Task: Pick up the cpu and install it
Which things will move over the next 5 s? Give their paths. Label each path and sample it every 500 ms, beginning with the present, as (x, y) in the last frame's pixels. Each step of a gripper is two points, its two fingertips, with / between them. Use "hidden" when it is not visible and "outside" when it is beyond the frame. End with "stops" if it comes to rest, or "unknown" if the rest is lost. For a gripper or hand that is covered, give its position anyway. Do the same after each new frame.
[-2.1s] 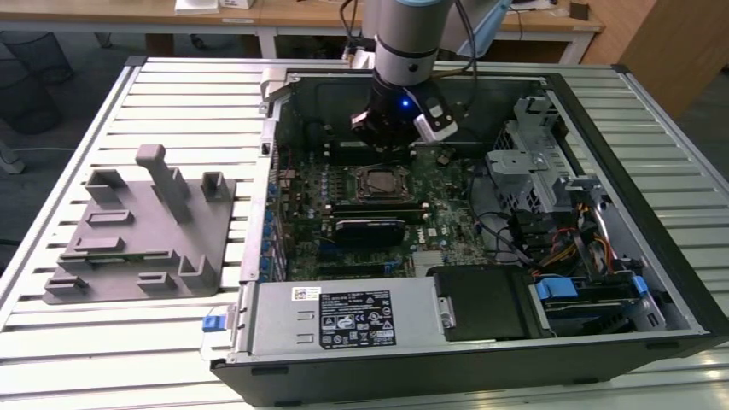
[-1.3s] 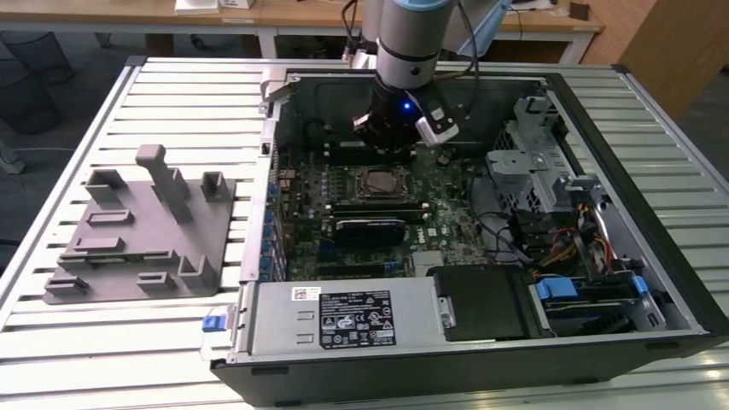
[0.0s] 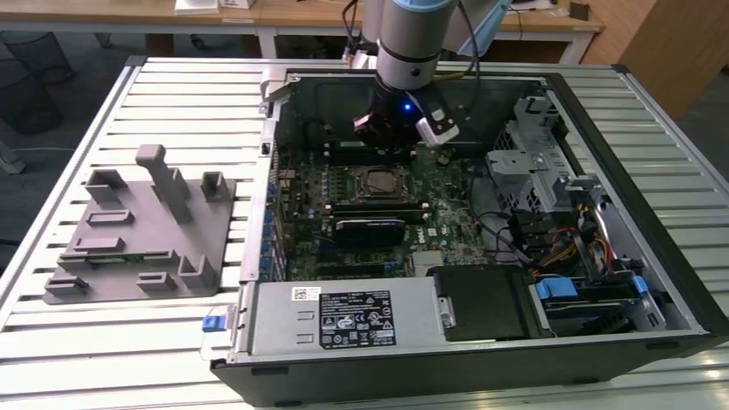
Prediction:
gripper: (385, 166)/(385, 166) (386, 168)/(386, 168) (386, 171)/(386, 171) (386, 171)/(386, 171) (387, 169)/(386, 169) (381, 168)/(381, 168) (379, 167)/(378, 167) (378, 165)/(378, 165) (377, 163)/(377, 163) (375, 161)/(375, 161) (371, 160)/(371, 160)

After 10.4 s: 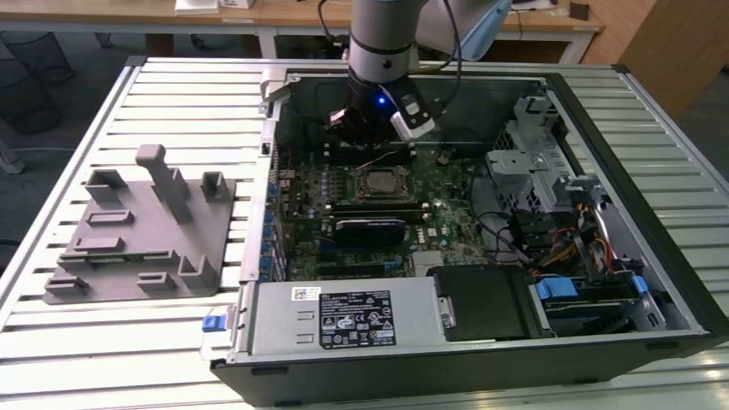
gripper: (366, 161)/(365, 161) (366, 161)/(366, 161) (367, 162)/(367, 162) (368, 162)/(368, 162) (371, 162)/(370, 162) (374, 162)/(373, 162) (377, 163)/(377, 163) (379, 163)/(379, 163) stops

